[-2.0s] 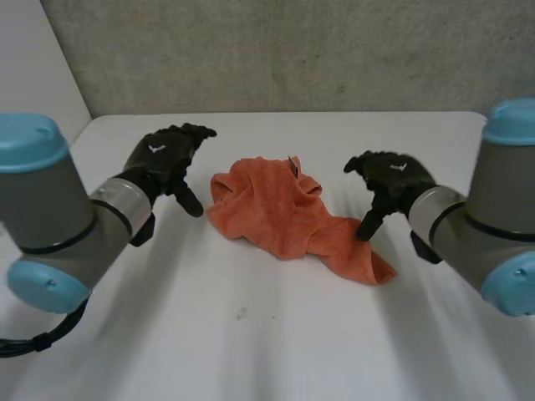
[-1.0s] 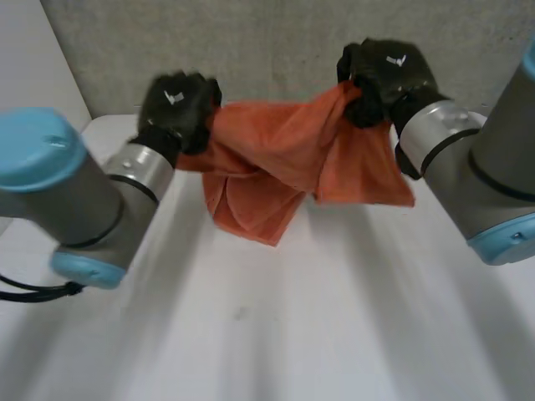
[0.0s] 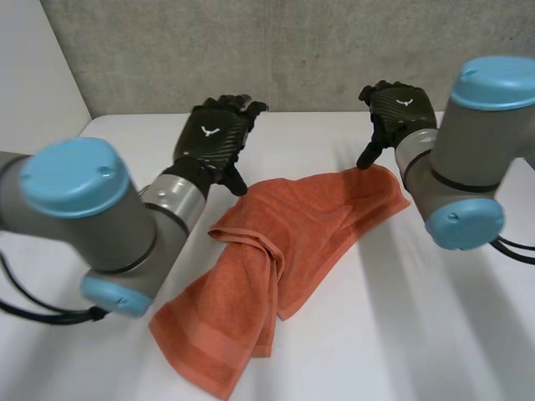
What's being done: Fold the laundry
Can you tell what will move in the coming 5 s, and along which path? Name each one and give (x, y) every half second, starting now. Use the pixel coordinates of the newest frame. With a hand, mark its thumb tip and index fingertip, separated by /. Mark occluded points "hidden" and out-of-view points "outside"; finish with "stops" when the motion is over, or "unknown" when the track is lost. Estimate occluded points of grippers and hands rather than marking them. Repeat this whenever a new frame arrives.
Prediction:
orange towel: (272, 259) (272, 259) (271, 259) (283, 252) (305, 242) (330, 231) (324, 239) (298, 75) (291, 89) (290, 159) (288, 229)
left robot hand: (242, 192)/(267, 108) (222, 298)/(230, 212) (218, 332)/(222, 245) (232, 334)/(239, 267) (232, 314)/(239, 266) (228, 289)/(234, 259) (185, 235)/(190, 217) (122, 70)/(125, 51) (127, 90)/(131, 69) (150, 162)/(154, 140) (173, 234)/(178, 211)
right robot hand: (361, 166)/(361, 99) (307, 267)/(299, 200) (285, 255)/(281, 228) (355, 202)/(352, 184) (400, 182)/(396, 164) (434, 172)/(428, 153) (437, 199)/(421, 181) outside outside outside (425, 110)/(414, 92)

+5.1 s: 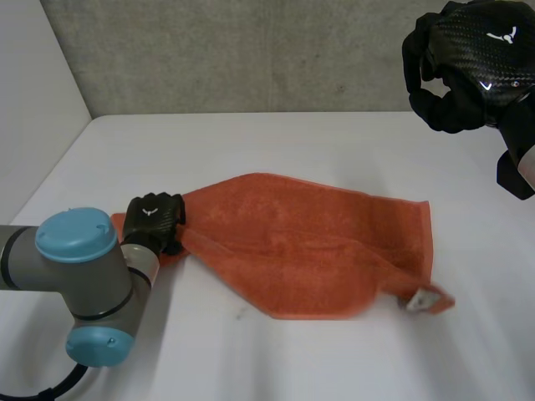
orange towel: (288, 243) (293, 252) (293, 252) (293, 252) (293, 252) (296, 251) (295, 252) (293, 252) (293, 252) (293, 254) (294, 230)
left robot hand: (178, 249)/(182, 226) (160, 261)/(168, 233) (143, 278)/(148, 250) (155, 277)/(161, 252) (176, 282)/(182, 252) (176, 264)/(180, 246) (169, 269)/(175, 231) (163, 274)/(170, 217) (157, 259)/(160, 230) (149, 246)/(150, 230) (128, 225)/(134, 206)
right robot hand: (425, 110)/(414, 92) (396, 207)/(383, 160) (373, 312)/(358, 267) (372, 322)/(355, 268) (372, 323)/(354, 269) (372, 323)/(354, 269) (373, 325)/(355, 271) (374, 327)/(356, 274) (374, 328)/(356, 275) (380, 330)/(364, 278) (411, 247)/(400, 218)

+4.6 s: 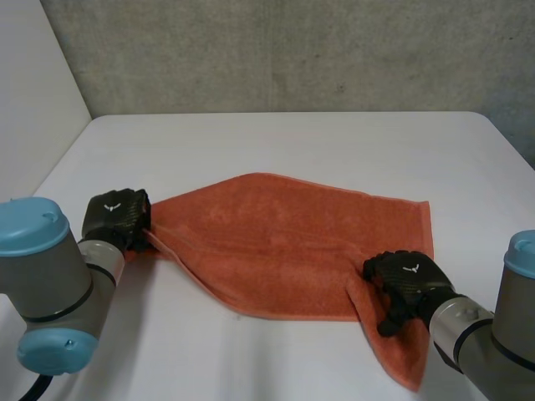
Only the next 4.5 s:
orange towel: (293, 254) (294, 224) (289, 224) (284, 224) (285, 223) (287, 220) (288, 220) (287, 221) (296, 223) (305, 224)
left robot hand: (147, 244)/(148, 228) (124, 221)/(130, 200) (140, 219)/(148, 200) (157, 218)/(165, 199) (156, 222)/(163, 202) (156, 225)/(164, 205) (156, 227)/(165, 207) (156, 229)/(165, 209) (139, 234)/(149, 213) (122, 239)/(134, 216)
right robot hand: (381, 331)/(366, 278) (418, 226)/(409, 203) (412, 224)/(402, 185) (406, 223)/(395, 168) (409, 223)/(389, 183) (422, 213)/(401, 180) (424, 205)/(405, 169) (418, 208)/(400, 175) (445, 214)/(429, 191) (473, 217)/(459, 200)

